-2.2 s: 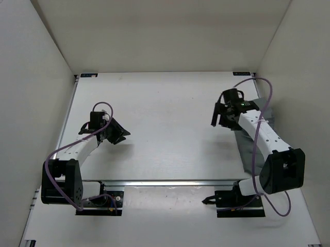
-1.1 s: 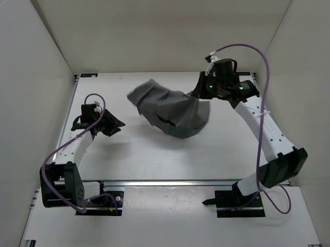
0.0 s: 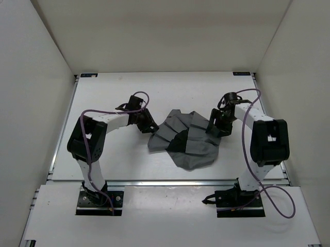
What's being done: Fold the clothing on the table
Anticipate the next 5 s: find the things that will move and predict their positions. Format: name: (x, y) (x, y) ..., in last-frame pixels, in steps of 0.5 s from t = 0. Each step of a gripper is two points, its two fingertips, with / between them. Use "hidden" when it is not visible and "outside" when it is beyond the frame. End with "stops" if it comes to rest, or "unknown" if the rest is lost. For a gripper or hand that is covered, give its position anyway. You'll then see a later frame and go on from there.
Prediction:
grey pleated skirt: (186, 139) (188, 117) (165, 130) (162, 135) (161, 135) (160, 135) (156, 129) (147, 111) (146, 110) (155, 115) (170, 124)
robot's left gripper: (153, 131)/(158, 127) (158, 109)/(158, 109) (133, 110)/(136, 106) (135, 128)/(140, 122) (121, 122)/(128, 117) (120, 120)/(128, 116) (130, 110)/(130, 110) (140, 76)/(140, 76) (156, 86)/(156, 86) (166, 87)/(166, 87) (158, 88)/(158, 88)
robot's right gripper: (207, 131)/(218, 136) (209, 98)/(210, 99) (181, 130)/(188, 128) (187, 134)/(196, 135) (161, 148)/(170, 149) (146, 154)/(157, 157) (160, 140)/(162, 141) (193, 85)/(195, 86) (161, 116)/(168, 119) (163, 113)/(171, 123) (162, 134)/(175, 139)

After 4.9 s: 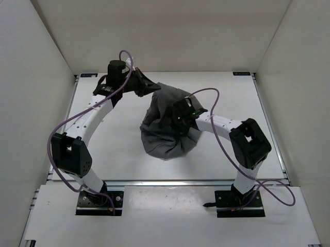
grey pleated skirt: (171, 123) (174, 123) (178, 122) (173, 127) (174, 119) (174, 98) (160, 88) (166, 107) (168, 88) (173, 136) (171, 140)
robot's left gripper: (160, 87)/(160, 87) (137, 96)/(137, 96) (138, 119)/(138, 119) (135, 138)/(135, 138) (133, 139)/(133, 139) (130, 70)/(130, 70) (121, 64)/(121, 64) (135, 70)/(135, 70) (140, 105)/(140, 105) (138, 155)/(138, 155) (137, 163)/(137, 163)
robot's right gripper: (161, 127)/(175, 134) (190, 139)/(191, 139) (220, 117)/(229, 120) (193, 146)/(203, 147) (186, 152)/(187, 153) (201, 63)/(202, 63) (216, 83)/(218, 83) (201, 72)/(202, 73) (207, 106)/(208, 107) (203, 148)/(213, 153) (198, 171)/(209, 177)

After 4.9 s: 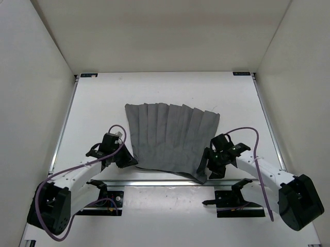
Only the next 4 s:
grey pleated skirt: (171, 140) (169, 139) (167, 133) (166, 120) (166, 118) (183, 123) (181, 126) (167, 127) (169, 128)
robot's left gripper: (137, 162)/(137, 162) (137, 165)/(137, 165) (136, 131)/(136, 131) (128, 117)/(133, 111) (127, 132)/(132, 128) (143, 136)/(143, 136) (159, 141)/(159, 141) (153, 143)/(154, 142) (131, 128)/(133, 124)
robot's right gripper: (198, 171)/(210, 177) (200, 169)/(202, 170) (204, 136)/(205, 137) (202, 118)/(210, 123) (197, 129)/(204, 136) (220, 132)/(222, 133) (188, 112)/(190, 112) (156, 142)/(158, 141) (155, 143)/(165, 141)

